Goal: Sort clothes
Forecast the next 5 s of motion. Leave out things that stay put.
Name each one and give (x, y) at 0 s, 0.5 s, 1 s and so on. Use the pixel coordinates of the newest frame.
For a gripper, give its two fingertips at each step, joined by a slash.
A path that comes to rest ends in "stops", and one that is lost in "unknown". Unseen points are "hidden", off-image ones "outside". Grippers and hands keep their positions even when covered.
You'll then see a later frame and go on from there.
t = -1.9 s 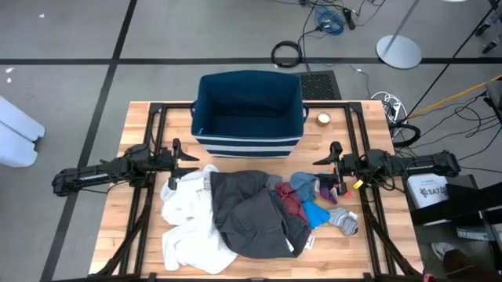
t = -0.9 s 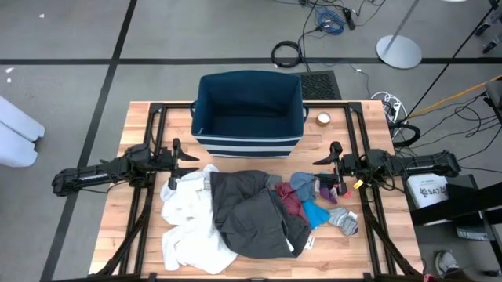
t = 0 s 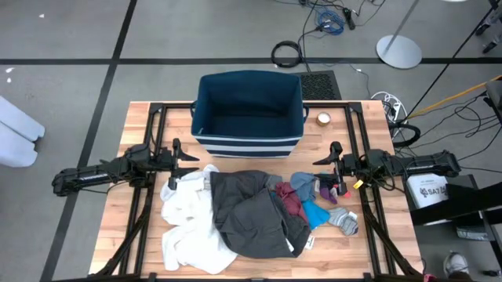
robot's left gripper: (200, 161)/(199, 169) (200, 161)/(199, 169) (200, 161)/(199, 169) (200, 161)/(199, 169) (200, 161)/(199, 169) (200, 161)/(199, 169) (200, 161)/(199, 169) (199, 153)/(199, 160) (192, 141)/(191, 148) (196, 149)/(194, 158) (224, 180)/(223, 190)
robot's right gripper: (313, 174)/(312, 164) (313, 174)/(312, 164) (313, 174)/(312, 164) (313, 174)/(312, 164) (313, 174)/(312, 164) (313, 174)/(312, 164) (314, 174)/(312, 164) (317, 170)/(315, 161) (327, 156)/(325, 146) (326, 155)/(323, 145) (301, 187)/(297, 178)

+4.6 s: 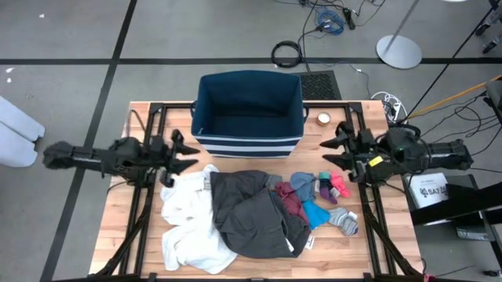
robot's left gripper: (204, 154)/(202, 163) (226, 186)/(225, 197) (240, 199)/(240, 209) (245, 201)/(246, 210) (244, 201)/(244, 211) (241, 202)/(243, 211) (240, 202)/(241, 211) (246, 203)/(246, 212) stops
robot's right gripper: (320, 157)/(317, 146) (297, 195)/(293, 186) (284, 218)/(282, 210) (278, 212)/(279, 202) (277, 206)/(278, 196) (277, 207)/(279, 197) (277, 207)/(279, 197) (277, 207)/(279, 197) (276, 208)/(278, 199) (268, 212)/(269, 203) (263, 212)/(265, 203)

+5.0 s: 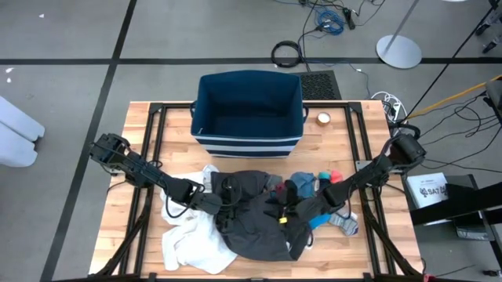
dark gray garment: (257, 218) (257, 217) (257, 217) (257, 217) (257, 213) (265, 199) (283, 186) (289, 172) (288, 166) (291, 168) (293, 170)
robot's left gripper: (248, 202)/(248, 211) (244, 201)/(245, 210) (244, 201)/(245, 210) (244, 201)/(245, 210) (249, 204)/(249, 213) (235, 205)/(232, 216) (217, 201)/(214, 214) (233, 208)/(231, 219) (235, 191)/(235, 203) (236, 191)/(236, 201) (242, 194)/(241, 203)
robot's right gripper: (263, 212)/(265, 203) (267, 207)/(271, 198) (268, 209)/(273, 200) (262, 217)/(264, 211) (256, 210)/(256, 210) (270, 194)/(270, 194) (311, 150)/(311, 149) (308, 140)/(308, 140) stops

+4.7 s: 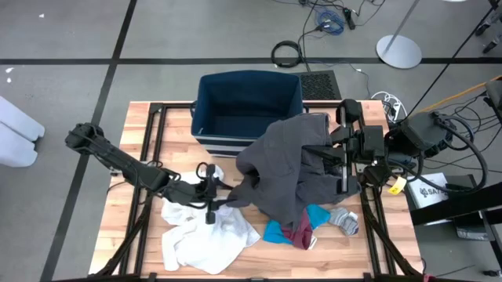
dark gray garment: (293, 169) (293, 171) (293, 172) (273, 196) (264, 205) (264, 205) (258, 208) (256, 207) (260, 185) (264, 164) (267, 96)
robot's left gripper: (236, 189)/(237, 199) (241, 202)/(240, 209) (232, 218)/(232, 218) (232, 222)/(232, 222) (239, 218)/(239, 218) (241, 216)/(241, 216) (241, 216)/(240, 216) (243, 210)/(242, 213) (229, 193)/(227, 201) (228, 193)/(227, 201) (230, 196)/(229, 204)
robot's right gripper: (306, 144)/(306, 143) (312, 138)/(312, 138) (309, 129)/(309, 129) (262, 201)/(262, 201) (250, 218)/(250, 216) (250, 224)/(248, 212) (230, 231)/(229, 216) (230, 216)/(230, 215) (247, 206)/(247, 206) (281, 155)/(281, 155) (275, 84)/(275, 84)

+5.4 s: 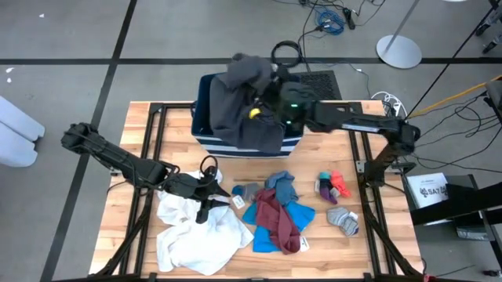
dark gray garment: (246, 107) (254, 118) stops
white shirt: (198, 226) (198, 226) (198, 226) (198, 226) (198, 226) (198, 226) (198, 226) (198, 226) (198, 226) (198, 226) (208, 224)
robot's left gripper: (230, 197)/(229, 204) (229, 202)/(227, 210) (229, 202)/(227, 209) (229, 201)/(227, 209) (229, 201)/(227, 209) (229, 201)/(227, 209) (223, 213)/(223, 220) (215, 217)/(214, 224) (214, 213)/(214, 218) (212, 213)/(212, 222) (223, 214)/(223, 215)
robot's right gripper: (244, 80)/(244, 80) (253, 111)/(253, 111) (261, 110)/(262, 108) (259, 106)/(266, 98) (280, 102)/(288, 93) (293, 160)/(297, 146) (285, 238)/(281, 223) (273, 229)/(271, 215) (274, 230)/(271, 216) stops

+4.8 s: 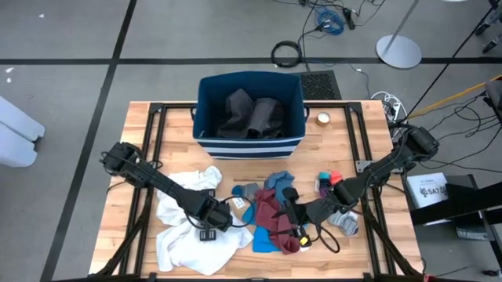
white shirt: (198, 226) (224, 222) (213, 222) (214, 221) (215, 221) (218, 217) (217, 194) (216, 198) (222, 222) (225, 231) (224, 231)
robot's left gripper: (213, 217)/(213, 218) (222, 208)/(222, 208) (209, 207)/(209, 208) (209, 208)/(209, 208) (208, 208)/(208, 208) (203, 211)/(203, 211) (187, 170)/(187, 170) (189, 197)/(189, 197) (216, 237)/(216, 237) (215, 228)/(215, 228) (219, 222)/(219, 229)
robot's right gripper: (276, 233)/(272, 219) (277, 232)/(273, 218) (271, 230)/(267, 216) (254, 232)/(251, 218) (242, 225)/(242, 223) (250, 203)/(250, 203) (252, 144)/(252, 144) (241, 164)/(241, 164) (264, 233)/(264, 233) (239, 215)/(239, 215) (234, 213)/(234, 213)

